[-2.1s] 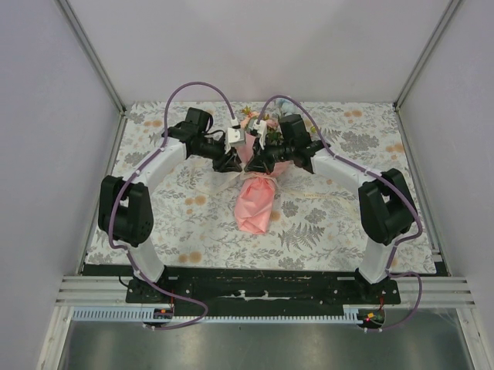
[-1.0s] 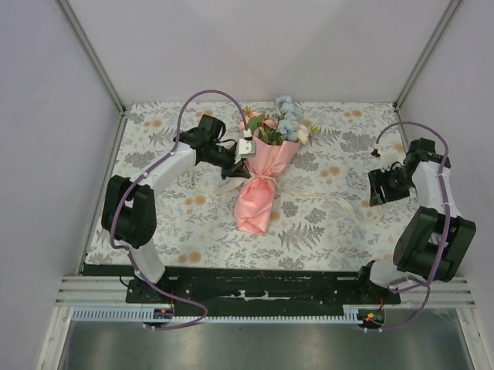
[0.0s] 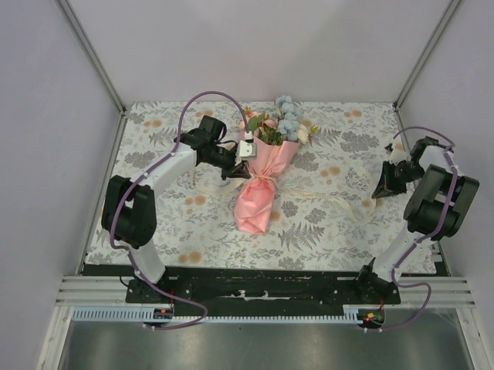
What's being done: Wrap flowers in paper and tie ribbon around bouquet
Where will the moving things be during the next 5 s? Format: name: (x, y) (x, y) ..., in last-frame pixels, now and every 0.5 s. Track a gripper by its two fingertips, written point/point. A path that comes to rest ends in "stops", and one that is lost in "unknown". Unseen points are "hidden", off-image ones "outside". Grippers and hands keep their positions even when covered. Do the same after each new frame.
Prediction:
cream ribbon: (277, 187) (270, 173) (255, 167) (243, 168) (244, 173) (244, 173) (244, 174) (230, 179) (226, 179) (226, 179) (234, 176)
robot's left gripper: (251, 177)/(251, 177) (249, 177)/(249, 177) (250, 177)/(250, 177) (250, 181)/(250, 181) (251, 180)/(251, 180) (252, 176)/(252, 176) (250, 173)/(250, 176) (194, 129)/(205, 140) (191, 150)/(202, 154) (201, 151)/(201, 151) (188, 118)/(188, 118)
robot's right gripper: (373, 196)/(373, 196) (308, 111)/(308, 111) (222, 86)/(222, 86) (196, 118)/(203, 111) (256, 163)/(262, 158) (249, 176)/(253, 173) (252, 175)/(252, 175) (254, 175)/(254, 175) (255, 175)/(255, 175) (255, 175)/(255, 175) (260, 168)/(260, 168)

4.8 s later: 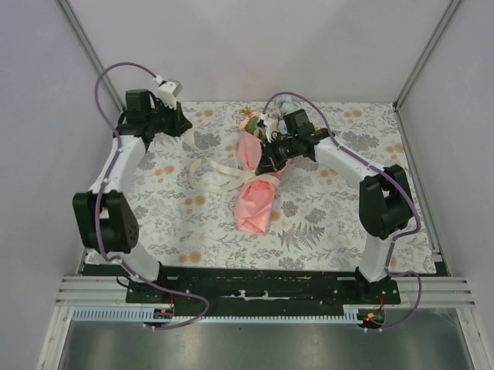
cream ribbon: (229, 175) (242, 178) (254, 181) (264, 183) (271, 188) (273, 192) stops
robot's left gripper: (192, 125)/(192, 125) (229, 150)/(229, 150) (287, 187)/(287, 187) (315, 196)/(315, 196) (329, 193)/(325, 203) (274, 141)/(278, 154) (236, 155)/(241, 162) (249, 161)/(251, 163) (246, 162)/(248, 169) (253, 160)/(253, 160) (238, 175)/(238, 175)
robot's right gripper: (256, 173)/(256, 173) (263, 163)/(263, 163) (263, 158)/(263, 158) (261, 155)/(261, 155) (261, 160)/(261, 160) (261, 161)/(261, 161) (256, 163)/(256, 163) (254, 167)/(254, 167) (254, 166)/(254, 166) (254, 165)/(255, 163) (263, 169)/(266, 165)

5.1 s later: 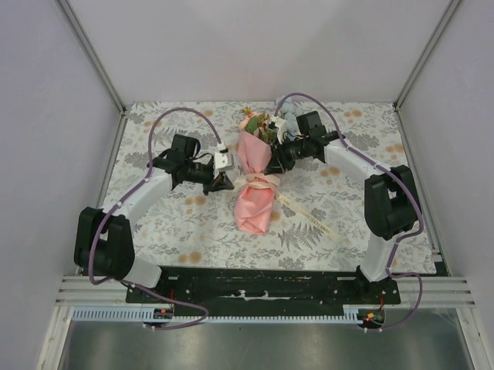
robot's left gripper: (234, 187)/(234, 187) (228, 199)/(228, 201) (226, 192)/(226, 200) (223, 164)/(225, 172) (242, 162)/(246, 165) (251, 169)/(255, 173) (251, 170)/(254, 172) (253, 175)/(253, 175) (255, 171)/(255, 171) (252, 165)/(252, 165) (255, 174)/(255, 174)
robot's right gripper: (265, 172)/(267, 169) (264, 180)/(266, 177) (259, 187)/(261, 182) (260, 187)/(260, 187) (261, 182)/(261, 182) (264, 189)/(264, 189) (262, 184)/(262, 184) (262, 184)/(262, 184) (263, 186)/(263, 186) stops

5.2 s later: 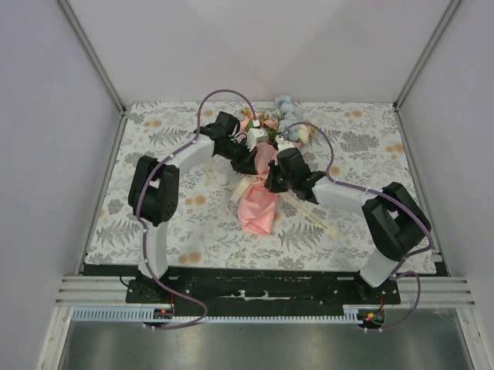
robot's left gripper: (257, 174)/(257, 174) (261, 176)/(261, 176) (263, 179)/(263, 179) (263, 181)/(263, 182) (263, 179)/(263, 182) (263, 179)/(264, 181) (263, 178)/(264, 181) (265, 176)/(265, 179) (260, 176)/(261, 178) stops
robot's right gripper: (266, 184)/(266, 184) (266, 185)/(266, 185) (268, 185)/(268, 185) (267, 185)/(267, 185) (266, 185)/(266, 185) (266, 184)/(266, 184) (267, 184)/(267, 184) (267, 181)/(267, 181) (266, 174)/(266, 174) stops

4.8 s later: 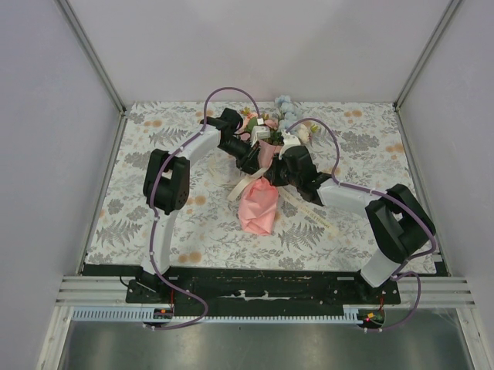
cream ribbon: (270, 191) (269, 191) (266, 190) (266, 189) (264, 187) (261, 186) (261, 186) (263, 187) stops
robot's right gripper: (265, 174)/(265, 174) (265, 174)/(270, 173) (257, 185)/(266, 173) (224, 196)/(226, 184) (231, 209)/(231, 196) (229, 204)/(229, 194) (230, 198)/(230, 198) (230, 189)/(232, 184) (228, 203)/(229, 186) (231, 204)/(232, 184) (225, 196)/(224, 180)

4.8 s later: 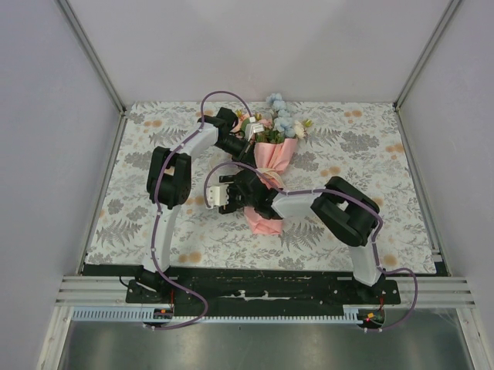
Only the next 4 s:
cream ribbon: (266, 184) (264, 185) (263, 186) (261, 184) (259, 181) (266, 181) (266, 182) (255, 172) (255, 172)
robot's left gripper: (258, 174)/(258, 174) (258, 174)/(258, 174) (256, 175)/(256, 175) (246, 176)/(246, 176) (234, 169)/(234, 169) (226, 173)/(226, 173) (227, 171)/(227, 171) (217, 151)/(217, 151) (218, 156)/(218, 156)
robot's right gripper: (226, 199)/(226, 180) (229, 191)/(229, 191) (241, 167)/(241, 167) (269, 175)/(269, 175) (301, 184)/(301, 184) (320, 189)/(320, 189) (321, 190)/(321, 190) (304, 188)/(304, 188) (309, 187)/(309, 187)

